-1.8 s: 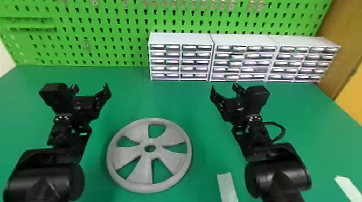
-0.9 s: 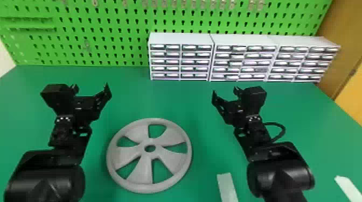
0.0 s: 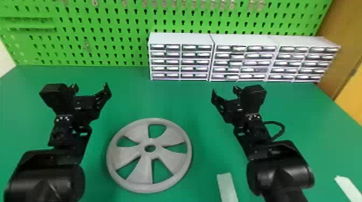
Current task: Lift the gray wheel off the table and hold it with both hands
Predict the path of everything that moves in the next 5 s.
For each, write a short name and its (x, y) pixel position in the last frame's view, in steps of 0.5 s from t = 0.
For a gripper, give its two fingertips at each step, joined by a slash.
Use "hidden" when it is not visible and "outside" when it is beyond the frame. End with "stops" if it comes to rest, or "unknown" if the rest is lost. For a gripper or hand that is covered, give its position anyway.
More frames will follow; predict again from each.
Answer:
robot's right gripper: (214, 88)/(232, 85) (210, 87)/(228, 84) (204, 94)/(223, 93) (194, 105)/(213, 103) (184, 121)/(202, 118) (183, 131)/(200, 127) (181, 137)/(199, 133) (182, 140)/(200, 137) (181, 142)/(198, 139) (180, 144)/(195, 142) (186, 144)/(189, 144)

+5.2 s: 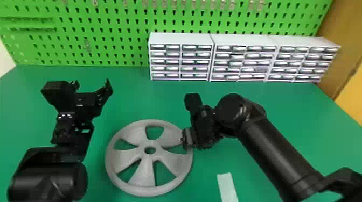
gray five-spoke wheel: (149, 157) (149, 156) (149, 149) (147, 133) (148, 115) (155, 97) (165, 85) (172, 77) (176, 74) (175, 73) (169, 73)
robot's left gripper: (81, 79)/(109, 78) (81, 79)/(108, 78) (81, 80)/(109, 79) (81, 80)/(109, 79) (82, 81)/(109, 80) (83, 79)/(111, 78) (95, 84)/(124, 82) (100, 92)/(128, 89) (106, 96)/(133, 93) (108, 104)/(134, 100) (112, 105)/(136, 101)
robot's right gripper: (186, 145)/(189, 144) (186, 143)/(189, 143) (186, 142)/(189, 142) (182, 129)/(185, 128) (184, 105)/(187, 104) (192, 87)/(195, 86) (201, 77)/(205, 77) (216, 73)/(219, 73) (221, 75)/(224, 75) (217, 74)/(220, 74) (211, 74)/(215, 74)

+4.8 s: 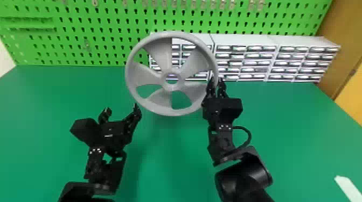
gray five-spoke wheel: (171, 73) (165, 73) (160, 73) stops
robot's left gripper: (112, 106)/(137, 102) (113, 104)/(136, 100) (114, 94)/(137, 89) (112, 93)/(135, 88) (118, 89)/(130, 86) (121, 88)/(126, 86) (120, 90)/(124, 88) (117, 90)/(122, 88) stops
robot's right gripper: (214, 74)/(217, 74) (208, 73)/(211, 73) (204, 73)/(207, 73) (203, 73)/(207, 73) (203, 73)/(207, 73) (203, 72)/(207, 72) (203, 72)/(207, 72) (203, 71)/(207, 71) (203, 71)/(207, 71) (203, 71)/(207, 71) (206, 74)/(210, 74)

